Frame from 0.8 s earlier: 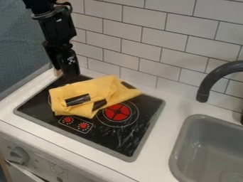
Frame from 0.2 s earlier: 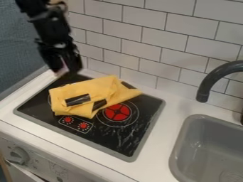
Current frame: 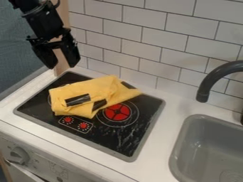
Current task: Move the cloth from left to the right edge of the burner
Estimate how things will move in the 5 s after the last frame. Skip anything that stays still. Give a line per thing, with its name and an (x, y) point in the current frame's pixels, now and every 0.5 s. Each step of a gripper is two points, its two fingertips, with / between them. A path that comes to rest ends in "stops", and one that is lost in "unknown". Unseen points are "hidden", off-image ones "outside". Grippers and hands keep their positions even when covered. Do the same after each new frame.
yellow cloth with black tape: (91, 96) (91, 96) (91, 96) (91, 96) (93, 96) (97, 94) (108, 99) (111, 105) (107, 112) (103, 118) (101, 117)
black robot gripper: (51, 68)/(73, 67) (39, 71)/(67, 69) (43, 79)/(72, 73) (55, 95)/(81, 90) (59, 101)/(85, 96) (64, 98)/(90, 94) (75, 94)/(98, 95) (82, 96)/(101, 103) (82, 103)/(100, 112) (79, 106)/(97, 115) (68, 92)/(88, 93)

